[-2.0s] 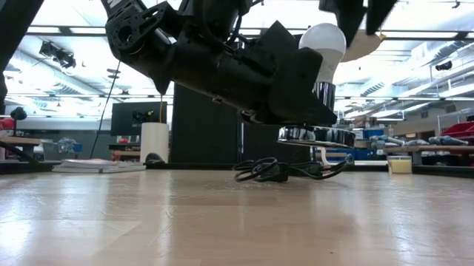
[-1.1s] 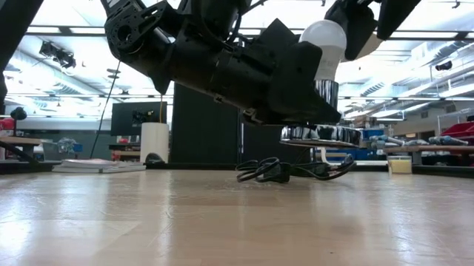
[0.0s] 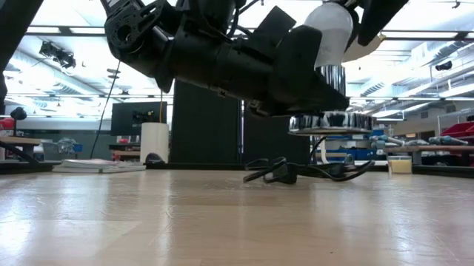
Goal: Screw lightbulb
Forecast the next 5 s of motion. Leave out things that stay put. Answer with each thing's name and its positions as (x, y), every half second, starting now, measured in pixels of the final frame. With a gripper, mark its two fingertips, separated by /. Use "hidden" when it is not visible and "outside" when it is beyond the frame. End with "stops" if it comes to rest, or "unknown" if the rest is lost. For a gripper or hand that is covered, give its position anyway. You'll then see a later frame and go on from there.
white light bulb: (328, 33) (318, 34) (326, 28) (325, 27) (323, 27) (318, 31) (317, 28) (320, 25) (324, 26) (322, 36) (337, 35)
chrome lamp base with socket: (330, 109) (327, 107) (333, 106) (334, 106) (332, 106) (329, 107) (331, 106) (335, 105) (338, 105) (335, 113) (342, 114)
black bundled power cord: (306, 170) (304, 169) (315, 170) (316, 170) (316, 170) (311, 169) (316, 170) (322, 170) (324, 170) (318, 170) (317, 170)
robot's left gripper: (330, 108)/(345, 104) (325, 107)/(341, 102) (336, 105)/(350, 99) (319, 108)/(336, 103) (334, 105)/(349, 99) (319, 108)/(336, 102) (336, 103)/(351, 97) (320, 107)/(337, 101) (339, 104)/(353, 98) (335, 117)/(349, 110) (344, 117)/(360, 110)
robot's right gripper: (363, 44)/(334, 60) (405, 18)/(362, 47) (359, 50)/(332, 62) (398, 20)/(356, 45) (351, 38)/(326, 53) (388, 15)/(350, 41) (348, 35)/(326, 51) (384, 25)/(352, 47) (367, 48)/(339, 60) (377, 40)/(338, 58) (384, 37)/(346, 57)

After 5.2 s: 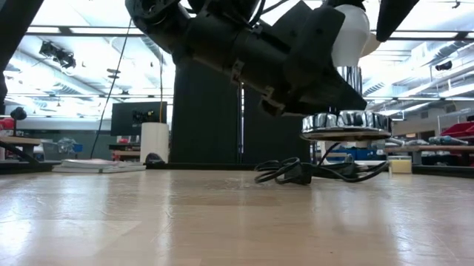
white light bulb: (344, 33) (340, 37) (337, 39) (337, 34) (336, 32) (326, 33) (319, 31) (323, 30) (327, 30) (331, 32) (331, 35)
chrome lamp base with socket: (346, 112) (343, 112) (341, 111) (343, 106) (342, 103) (333, 100) (325, 96) (328, 97) (331, 99) (335, 103) (336, 105)
black bundled power cord: (318, 170) (317, 170) (317, 170) (321, 169) (321, 169) (312, 168) (306, 168) (310, 168) stops
robot's left gripper: (344, 114)/(360, 107) (341, 113)/(356, 107) (340, 113)/(355, 108) (342, 105)/(358, 99) (340, 102)/(356, 95) (327, 100)/(345, 94) (319, 93)/(337, 87) (322, 96)/(340, 91) (329, 105)/(346, 102) (333, 104)/(350, 99) (328, 106)/(346, 101)
robot's right gripper: (380, 42)/(341, 60) (351, 51)/(321, 65) (341, 56)/(314, 68) (343, 57)/(315, 68) (342, 57)/(320, 67) (326, 61)/(317, 69) (306, 60)/(308, 67) (347, 48)/(333, 60) (364, 40)/(344, 56) (352, 43)/(331, 59) (380, 49)/(354, 67)

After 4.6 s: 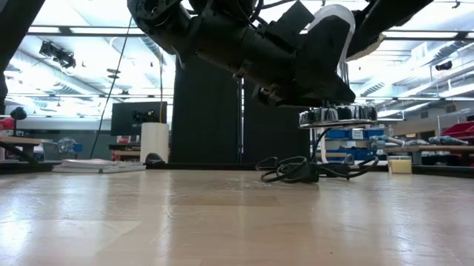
white light bulb: (332, 32) (331, 36) (327, 38) (326, 39) (329, 32) (332, 30) (327, 33) (326, 34) (330, 33) (334, 33) (336, 30)
black bundled power cord: (315, 168) (312, 168) (308, 168) (310, 168) (319, 169) (323, 169) (319, 169) (317, 169) (319, 169) (321, 169) (325, 169)
robot's right gripper: (360, 40)/(337, 59) (367, 59)/(347, 72) (370, 50)/(343, 68) (381, 24)/(355, 43) (361, 51)/(339, 64) (382, 50)/(357, 65) (363, 41)/(341, 58) (377, 55)/(355, 67) (378, 38)/(351, 57) (384, 59)/(355, 69) (380, 35)/(344, 51)

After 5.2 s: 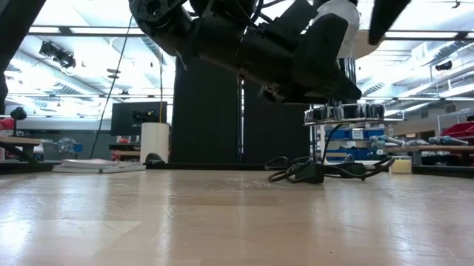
white light bulb: (336, 27) (336, 27) (336, 28) (334, 30) (335, 31) (335, 33) (335, 35) (332, 33) (329, 34) (329, 36) (332, 37)
chrome lamp base with socket: (343, 100) (343, 100) (344, 100) (342, 103) (342, 103) (342, 105) (341, 107) (338, 103) (332, 102) (332, 103) (334, 106)
black bundled power cord: (327, 168) (327, 168) (326, 168) (323, 169) (324, 169) (322, 169) (320, 169) (319, 169) (313, 168) stops
robot's left gripper: (340, 100)/(356, 96) (340, 100)/(357, 95) (340, 100)/(357, 95) (339, 103)/(356, 97) (340, 103)/(356, 97) (338, 106)/(354, 101) (338, 106)/(354, 101) (339, 99)/(356, 93) (329, 101)/(346, 97) (330, 106)/(347, 102) (332, 106)/(349, 102)
robot's right gripper: (372, 44)/(336, 55) (345, 37)/(314, 51) (343, 44)/(314, 57) (340, 52)/(312, 66) (345, 53)/(308, 64) (354, 54)/(311, 70) (345, 56)/(310, 68) (333, 49)/(309, 60) (314, 58)/(311, 67) (322, 48)/(301, 59) outside/(305, 8)

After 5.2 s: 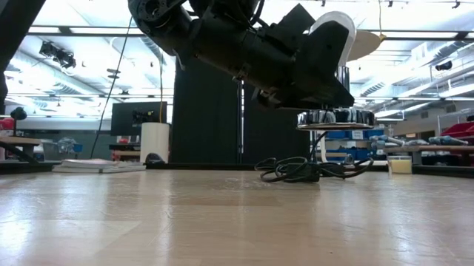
white light bulb: (333, 38) (335, 34) (331, 43) (317, 62) (287, 56) (263, 42) (258, 28) (262, 15) (265, 7) (268, 3) (270, 11)
chrome lamp base with socket: (335, 106) (338, 104) (330, 112) (307, 128) (281, 117) (274, 97) (282, 79) (291, 64) (296, 55) (299, 53) (300, 64)
black bundled power cord: (313, 168) (315, 168) (304, 169) (278, 169) (259, 168) (269, 164) (290, 158) (300, 154) (309, 149) (316, 144) (312, 137)
robot's left gripper: (333, 106)/(350, 101) (335, 105)/(353, 100) (335, 105)/(353, 100) (309, 128)/(325, 129) (282, 119)/(297, 122) (276, 91)/(286, 82) (285, 78)/(293, 67) (291, 70)/(298, 57) (303, 52)/(308, 36) stops
robot's right gripper: outside (374, 28)/(350, 45) (356, 30)/(329, 50) (364, 47)/(338, 64) (375, 69)/(348, 83) (380, 69)/(352, 85) (357, 84)/(331, 102) (343, 129)/(331, 137) (306, 111)/(304, 112) (306, 116)/(304, 114) (303, 114)/(306, 108)

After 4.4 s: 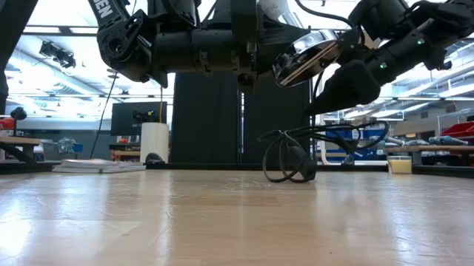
white light bulb: (267, 1) (270, 9) (273, 17) (281, 51) (291, 81) (292, 88) (294, 92) (294, 90) (295, 92) (310, 100) (310, 100)
chrome lamp base with socket: (299, 50) (300, 62) (300, 74) (297, 108) (303, 140) (301, 149) (297, 155) (295, 152) (303, 155) (313, 163) (313, 163)
black bundled power cord: (317, 146) (313, 139) (309, 132) (302, 157) (293, 168) (293, 168) (285, 169) (272, 169) (268, 169) stops
robot's left gripper: (303, 53)/(309, 37) (303, 51)/(309, 35) (303, 78)/(310, 65) (299, 105)/(307, 97) (305, 139)/(314, 133) (308, 143)/(316, 135) (298, 159)/(307, 155) (298, 148)/(310, 147) (302, 143)/(316, 142) (301, 148)/(316, 149) (308, 144)/(323, 144)
robot's right gripper: (304, 114)/(303, 112) (303, 115)/(305, 111) (304, 113)/(307, 104) (313, 122)/(314, 110) (322, 133)/(318, 122) (352, 166)/(339, 154) (338, 162)/(333, 148) (335, 101)/(328, 99) (351, 95)/(335, 94) (356, 97)/(337, 95) (349, 75)/(334, 77)

